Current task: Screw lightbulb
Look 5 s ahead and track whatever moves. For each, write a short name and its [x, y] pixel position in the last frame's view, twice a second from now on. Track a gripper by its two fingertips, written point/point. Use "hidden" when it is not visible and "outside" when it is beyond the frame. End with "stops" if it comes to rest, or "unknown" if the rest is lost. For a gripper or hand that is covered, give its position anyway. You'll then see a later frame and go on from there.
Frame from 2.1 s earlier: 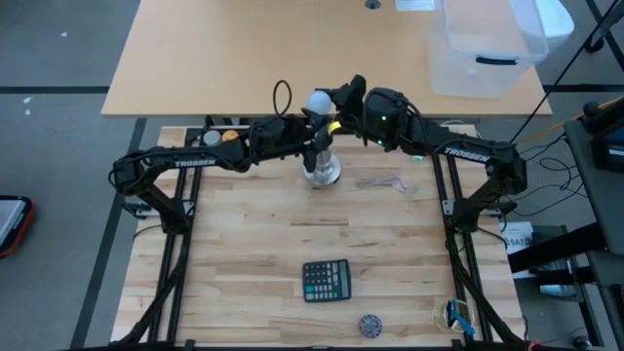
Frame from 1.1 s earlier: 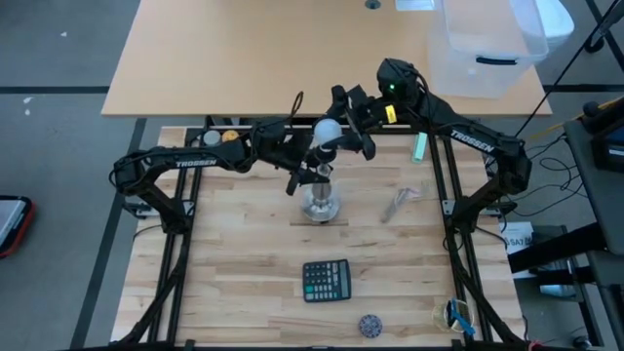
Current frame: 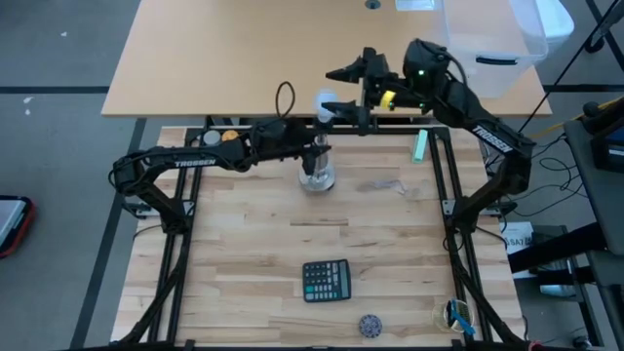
white lightbulb: [326, 104] [313, 89] [311, 87] [309, 86] [315, 105] [320, 124] [320, 119] [327, 121] [340, 129] [336, 120] [331, 116]
silver lamp stand: [319, 161] [319, 148] [318, 146] [318, 145] [322, 162] [319, 180] [319, 176] [315, 168] stops
bundled clear power cord: [385, 186] [383, 179] [382, 176] [380, 173] [392, 181] [398, 190] [397, 191] [387, 185] stops
robot's left gripper: [326, 138]/[330, 146] [319, 117]/[325, 124] [318, 116]/[325, 122] [318, 116]/[324, 122] [328, 133]/[330, 142] [328, 158]/[325, 168] [328, 154]/[326, 164] [325, 147]/[326, 157] [334, 152]/[335, 162] [329, 146]/[331, 156] [327, 146]/[329, 155]
robot's right gripper: [323, 102]/[327, 75] [305, 93]/[316, 71] [287, 96]/[300, 75] [289, 87]/[298, 72] [297, 111]/[299, 92] [310, 139]/[300, 122] [302, 133]/[296, 108] [316, 109]/[317, 81] [318, 113]/[321, 87] [336, 108]/[341, 81] [333, 117]/[342, 93]

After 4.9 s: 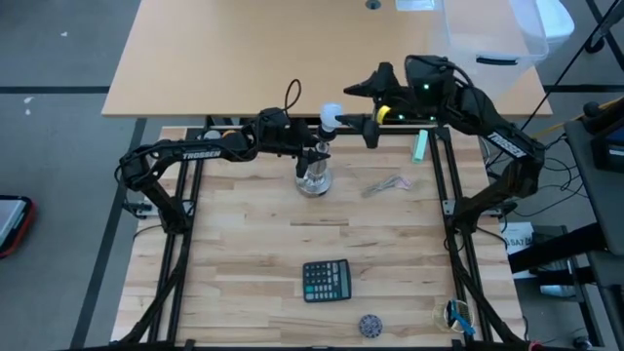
robot's left gripper: [327, 146]/[329, 155] [327, 146]/[329, 155] [328, 147]/[329, 156] [328, 151]/[329, 160] [329, 157]/[328, 166] [329, 154]/[328, 163] [326, 142]/[328, 158] [319, 147]/[320, 165] [321, 151]/[329, 169] [321, 155]/[328, 168] [322, 159]/[328, 172]
robot's right gripper: [336, 116]/[343, 91] [326, 122]/[335, 100] [322, 124]/[330, 106] [323, 129]/[328, 111] [326, 138]/[324, 117] [324, 138]/[321, 117] [323, 136]/[321, 115] [322, 132]/[322, 112] [322, 130]/[322, 110] [322, 129]/[322, 109] [324, 134]/[322, 114]

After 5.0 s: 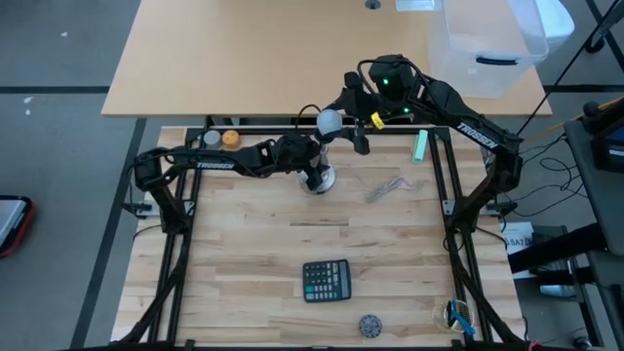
robot's right gripper: [324, 134]/[322, 114] [324, 133]/[321, 110] [317, 129]/[320, 99] [317, 110]/[333, 93] [311, 121]/[327, 106] [313, 126]/[322, 111] [320, 134]/[321, 114] [323, 130]/[320, 109] [314, 130]/[316, 104] [303, 95]/[315, 75] [340, 62]/[357, 42]

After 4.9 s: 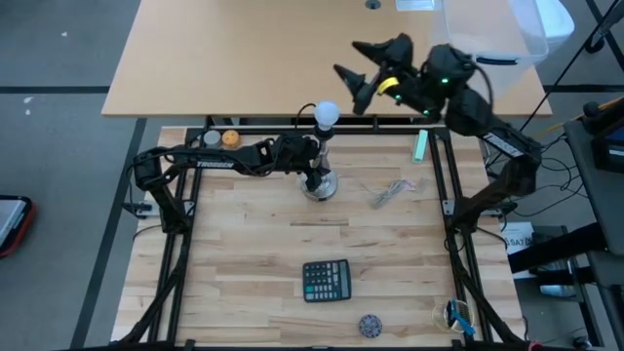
robot's left gripper: [323, 161]/[329, 174] [320, 154]/[329, 170] [297, 140]/[306, 158] [288, 118]/[291, 126] [293, 111]/[293, 111] [299, 110]/[299, 111] [301, 110]/[303, 115] [305, 112]/[307, 117] [308, 115]/[310, 120] stops
robot's right gripper: [333, 65]/[351, 44] [341, 72]/[358, 51] [375, 70]/[392, 44] [348, 114]/[352, 106] [342, 116]/[342, 116] [339, 118]/[339, 118] stops

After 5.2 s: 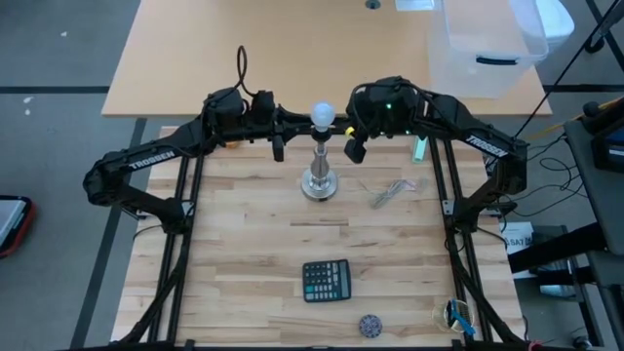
robot's left gripper: [310, 119]/[311, 125] [304, 116]/[306, 123] [309, 117]/[312, 131] [314, 115]/[317, 129] [315, 109]/[318, 124] [315, 109]/[318, 123] [315, 115]/[318, 129] [318, 120]/[321, 135] stops
robot's right gripper: [335, 124]/[335, 124] [338, 133]/[342, 124] [323, 134]/[330, 114] [318, 131]/[326, 113] [318, 126]/[323, 112] [317, 126]/[323, 112] [320, 132]/[325, 119] [321, 136]/[324, 121] [323, 133]/[324, 117] [317, 136]/[316, 120] [314, 137]/[317, 124]

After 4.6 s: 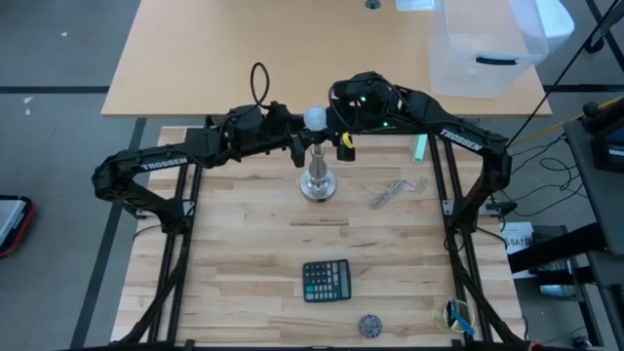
robot's left gripper: [316, 121]/[324, 133] [315, 118]/[323, 130] [316, 119]/[322, 131] [318, 124]/[323, 137] [319, 126]/[323, 139] [319, 128]/[323, 141] [317, 123]/[323, 138] [312, 122]/[322, 138] [313, 125]/[321, 145] [302, 124]/[309, 145] [301, 122]/[308, 143]

